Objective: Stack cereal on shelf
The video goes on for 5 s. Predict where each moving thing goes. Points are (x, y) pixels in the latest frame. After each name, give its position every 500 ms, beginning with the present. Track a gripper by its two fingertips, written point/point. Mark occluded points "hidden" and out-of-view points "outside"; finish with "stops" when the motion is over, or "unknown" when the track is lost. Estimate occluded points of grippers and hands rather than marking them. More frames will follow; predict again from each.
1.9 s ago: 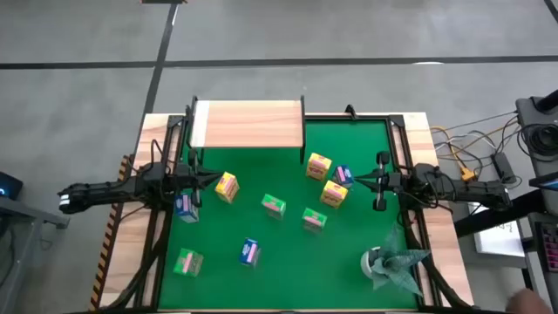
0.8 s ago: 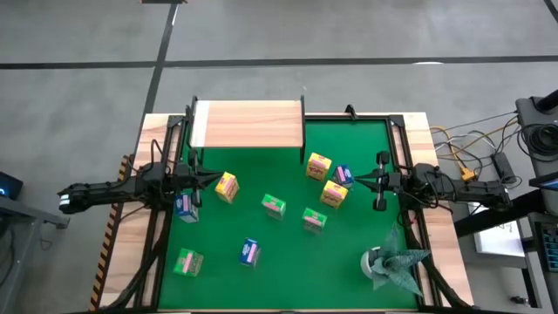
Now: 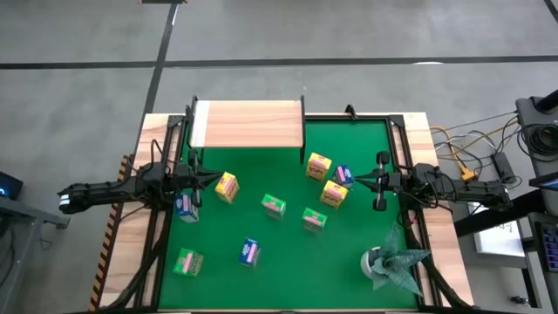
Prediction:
robot's left gripper: (222, 174)/(222, 174) (222, 174)/(222, 174) (222, 174)/(222, 174) (222, 174)/(222, 174) (222, 174)/(222, 174) (221, 172)/(221, 172) (210, 159)/(210, 159) (209, 155)/(209, 155) (208, 153)/(208, 153) (209, 154)/(209, 154) (202, 159)/(202, 159)
robot's right gripper: (349, 181)/(349, 181) (349, 181)/(349, 181) (349, 182)/(349, 181) (349, 182)/(349, 181) (349, 182)/(349, 181) (351, 178)/(351, 178) (361, 151)/(362, 150) (341, 141)/(341, 141) (321, 144)/(321, 143) (303, 143)/(303, 143) (272, 167)/(272, 167)

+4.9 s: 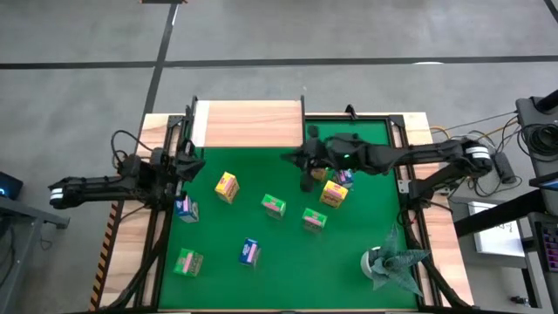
robot's right gripper: (278, 158)/(278, 158) (264, 191)/(264, 190) (269, 191)/(269, 191) (269, 192)/(269, 192) (315, 164)/(316, 163) (311, 167)/(316, 154) (317, 169)/(323, 156) (314, 167)/(319, 157) (317, 168)/(322, 155) stops

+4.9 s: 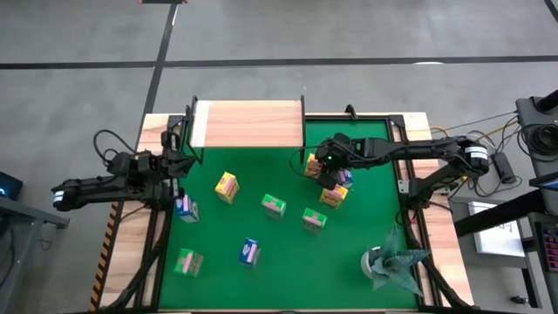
yellow cereal box: (316, 167) (315, 153) (296, 136) (270, 123) (257, 116) (249, 112) stops
robot's left gripper: (195, 157)/(195, 157) (195, 156)/(195, 156) (192, 150)/(192, 150) (193, 150)/(193, 150) (193, 150)/(193, 150) (192, 150)/(192, 150) (191, 149)/(191, 149) (192, 149)/(192, 149) (194, 149)/(194, 149) (194, 146)/(194, 146) (192, 141)/(192, 141)
robot's right gripper: (319, 166)/(322, 159) (321, 151)/(324, 144) (304, 133)/(307, 126) (277, 122)/(279, 114) (258, 110)/(260, 103) (255, 112)/(258, 100) (255, 106)/(259, 92) (253, 135)/(254, 128) (259, 142)/(260, 140) (262, 136)/(262, 134) (262, 127)/(262, 127)

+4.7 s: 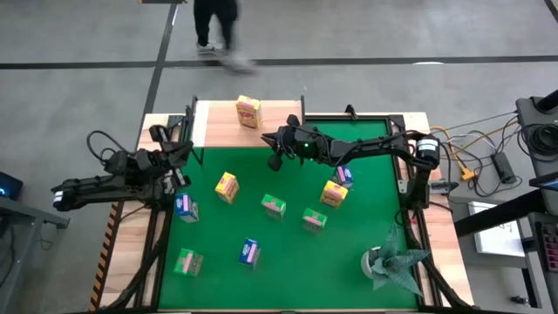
yellow cereal box: (248, 112) (248, 112) (248, 112) (249, 111) (250, 108) (250, 107) (249, 105) (250, 102) (252, 100) stops
robot's right gripper: (262, 134)/(262, 133) (259, 125)/(259, 125) (254, 119)/(254, 119) (255, 114)/(255, 114) (257, 112)/(257, 112) (249, 117)/(249, 117) (247, 114)/(247, 114) (253, 114)/(253, 114) (257, 111)/(257, 111) (248, 114)/(248, 114) (246, 107)/(246, 107)

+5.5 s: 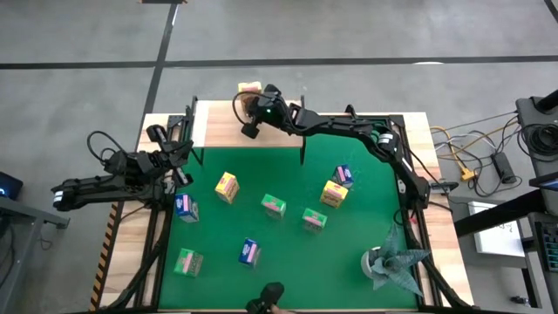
robot's left gripper: (192, 141)/(192, 141) (192, 141)/(192, 141) (192, 141)/(192, 141) (192, 141)/(192, 141) (192, 141)/(192, 141) (192, 141)/(192, 141) (192, 141)/(192, 141) (193, 141)/(193, 141) (193, 141)/(193, 141) (212, 148)/(212, 148) (228, 156)/(228, 156)
robot's right gripper: (246, 104)/(246, 104) (246, 104)/(246, 104) (263, 104)/(263, 104) (265, 95)/(265, 95) (261, 96)/(261, 96) (262, 96)/(262, 96) (257, 111)/(257, 111) (254, 108)/(254, 108) (256, 123)/(256, 123) (262, 152)/(262, 152) (274, 152)/(274, 152)

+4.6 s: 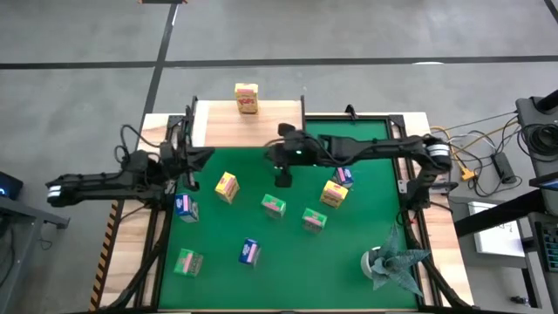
robot's left gripper: (215, 149)/(215, 149) (230, 160)/(230, 160) (217, 184)/(217, 184) (195, 197)/(198, 198) (176, 198)/(191, 200) (172, 202)/(188, 204) (174, 205)/(189, 207) (176, 206)/(190, 208) (178, 206)/(189, 208) (179, 206)/(189, 208) (185, 200)/(194, 203)
robot's right gripper: (264, 154)/(264, 154) (275, 150)/(275, 150) (280, 138)/(280, 138) stops

